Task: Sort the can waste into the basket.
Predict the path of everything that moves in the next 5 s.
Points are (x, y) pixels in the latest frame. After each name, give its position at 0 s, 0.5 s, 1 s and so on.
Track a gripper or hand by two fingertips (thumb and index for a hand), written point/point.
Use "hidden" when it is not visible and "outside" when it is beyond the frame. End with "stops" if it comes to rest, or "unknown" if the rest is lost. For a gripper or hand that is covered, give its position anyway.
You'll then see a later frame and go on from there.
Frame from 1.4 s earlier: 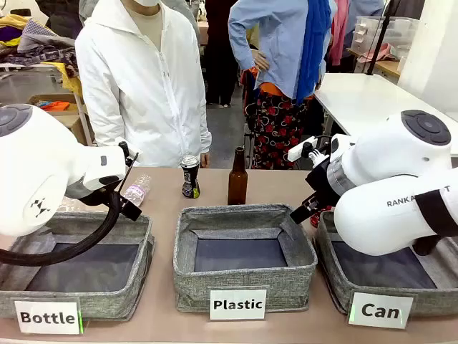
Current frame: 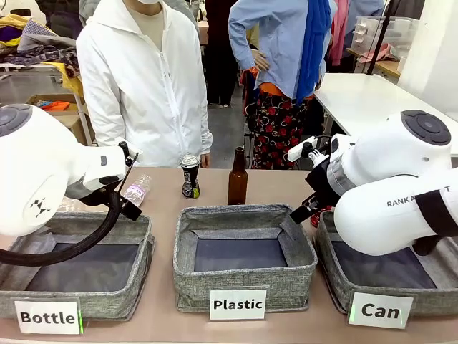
brown glass bottle: (238, 178) (238, 178) (238, 178) (238, 178) (238, 178) (238, 178) (238, 178) (238, 178) (220, 180) (127, 194) (96, 226)
hand on the left: outside outside outside outside outside outside (215, 126)/(222, 128) (239, 150)/(249, 154) (217, 153)/(220, 160) (109, 157)/(104, 167) (59, 202)/(62, 215)
robot's left gripper: (136, 218)/(111, 202) (157, 204)/(130, 196) (22, 130)/(25, 150) outside outside outside outside (104, 138)/(86, 150) outside outside outside
robot's right gripper: (315, 201)/(292, 218) (309, 185)/(281, 191) (386, 146)/(384, 115) outside outside outside stops

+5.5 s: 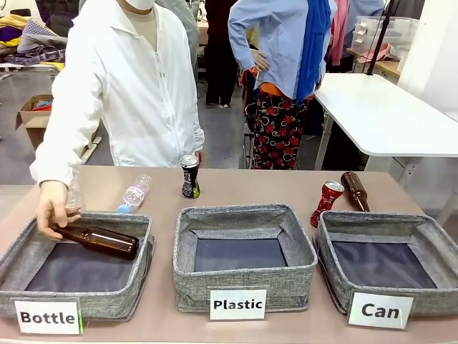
brown glass bottle: (97, 240) (90, 253) (78, 272) (70, 283) stops
small plastic bottle with pink label: (135, 194) (135, 194) (135, 194) (135, 194) (135, 194) (135, 194) (146, 201) (174, 220) (202, 238) (216, 245) (221, 246)
hand on the left: (62, 224)/(61, 237) (152, 123)/(152, 129) outside outside (149, 143)/(148, 153) (151, 161)/(142, 169) (163, 185)/(147, 194) (187, 203)/(173, 212) (211, 220)/(199, 231) (196, 203)/(188, 214) (155, 163)/(153, 172)
hand on the right: (198, 164)/(200, 168) (196, 166)/(199, 170) (196, 166)/(199, 171) (200, 166)/(203, 171) (201, 167)/(205, 172) (204, 167)/(208, 171) (207, 165)/(209, 169) (206, 163)/(208, 168) (205, 161)/(207, 166) (203, 163)/(206, 167) (202, 166)/(205, 170)
robot's left gripper: outside outside (65, 124)/(45, 138) (128, 150)/(109, 147) (141, 166)/(128, 162) (144, 161)/(135, 153) (10, 134)/(27, 115) outside outside outside/(4, 139) outside/(3, 152)

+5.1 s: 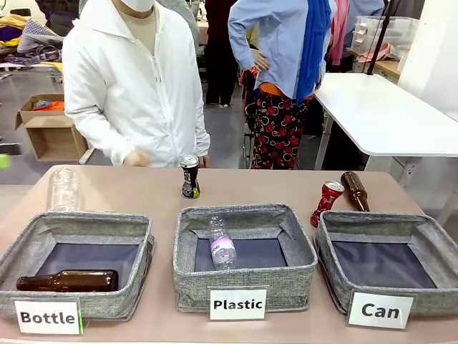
crushed black can: (190, 177) (190, 177) (190, 177) (190, 177) (190, 177) (190, 177) (190, 177) (191, 177) (181, 170) (134, 149) (85, 153)
brown glass bottle: (356, 193) (356, 193) (356, 193) (356, 193) (356, 193) (356, 193) (356, 193) (357, 191) (325, 165) (248, 135) (211, 134)
hand on the left: (147, 156)/(146, 164) outside outside outside outside outside outside outside outside (242, 127)/(249, 146) (215, 126)/(218, 144)
hand on the right: (201, 167)/(205, 171) (200, 168)/(203, 172) (201, 168)/(205, 172) (197, 167)/(200, 170) (208, 166)/(212, 170) (252, 166)/(259, 170) (311, 168)/(324, 171) (343, 175)/(360, 177) (309, 165)/(325, 168) (246, 134)/(251, 143) (231, 146)/(227, 152)
robot's left gripper: (8, 162)/(21, 149) (130, 167)/(126, 154) (161, 175)/(155, 161) (163, 176)/(158, 162) (177, 181)/(174, 165) (188, 185)/(186, 169) (199, 180)/(198, 169) (201, 178)/(201, 174) (197, 174)/(197, 168) (143, 151)/(146, 145) (97, 162)/(102, 154)

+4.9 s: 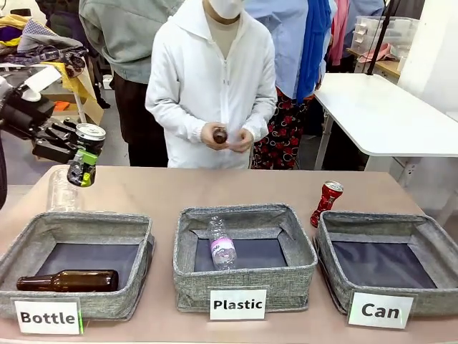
crushed black can: (86, 155) (81, 148) hidden hidden hidden (47, 128) (161, 139) (322, 164) (369, 202) (369, 196) (364, 244)
brown glass bottle: (220, 135) (177, 133) (152, 131) (104, 201) (98, 220) (91, 238) (88, 245) stops
large clear plastic bottle: (64, 194) (64, 194) (64, 194) (64, 194) (64, 194) (64, 194) (64, 194) (64, 194) (64, 194) (35, 196) (71, 182)
hand on the left: (224, 127)/(228, 145) (177, 124)/(181, 143) (150, 123)/(157, 143) (102, 188)/(89, 209) (128, 164)/(122, 179) (154, 141)/(154, 149) (166, 130)/(169, 137) outside (110, 156)/(104, 166) (64, 184)/(41, 183) (93, 161)/(67, 163)
hand on the right: (235, 141)/(229, 147) (218, 168)/(221, 171) (200, 164)/(202, 168) (197, 164)/(199, 168) (196, 164)/(199, 169) (196, 165)/(198, 169) outside outside outside outside outside
robot's left gripper: (96, 163)/(102, 155) (92, 157)/(98, 149) outside outside outside outside (187, 148)/(187, 135) (336, 177)/(336, 164) (381, 215)/(382, 202) (380, 213)/(383, 190) (384, 217)/(389, 185)

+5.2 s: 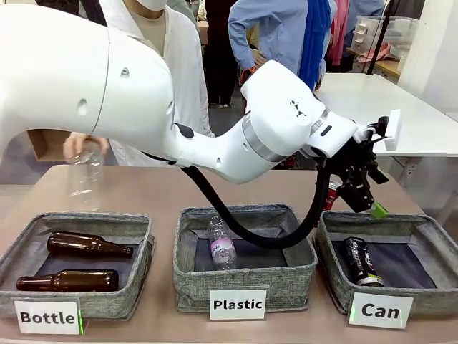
small plastic bottle with pink label: (222, 246) (222, 246) (219, 247) (204, 250) stops
large clear plastic bottle: (86, 176) (179, 207) (252, 234) (246, 243) stops
hand on the left: (104, 152)/(78, 155) (178, 176)/(166, 187) (237, 195)/(236, 213) outside outside outside outside outside outside outside outside
hand on the right: outside outside outside outside (200, 166)/(203, 170) (200, 166)/(203, 171) (201, 166)/(205, 171) (203, 166)/(206, 171) (208, 166)/(211, 171) stops
robot's left gripper: (383, 215)/(388, 183) (373, 200)/(376, 169) (366, 189)/(366, 159) (371, 174)/(367, 147) (305, 176)/(300, 161) (165, 158)/(165, 157) (66, 155)/(75, 169) (50, 147)/(63, 162) stops
robot's right gripper: outside outside outside outside outside (426, 195)/(414, 174) (351, 178)/(350, 146) (348, 176)/(348, 142) (348, 176)/(349, 142) (366, 182)/(357, 160) (412, 175)/(390, 175)

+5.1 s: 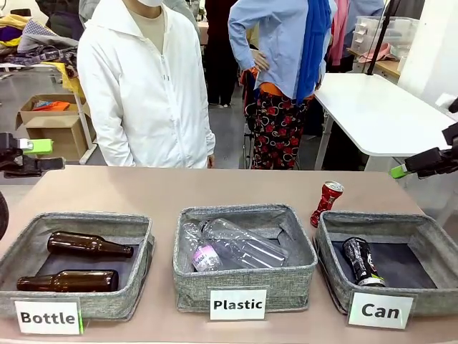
crushed red can: (326, 204) (326, 204) (326, 204) (326, 204) (326, 204) (326, 204) (326, 204) (326, 204) (326, 202) (324, 200) (328, 191)
robot's right gripper: (416, 176)/(392, 174) (408, 175)/(390, 173) (376, 177)/(387, 187) (358, 182)/(377, 199) (348, 175)/(363, 193) (331, 181)/(343, 199) (322, 190)/(335, 208) (315, 195)/(330, 213) (316, 204)/(319, 207) (316, 202)/(321, 208) (320, 191)/(326, 196)

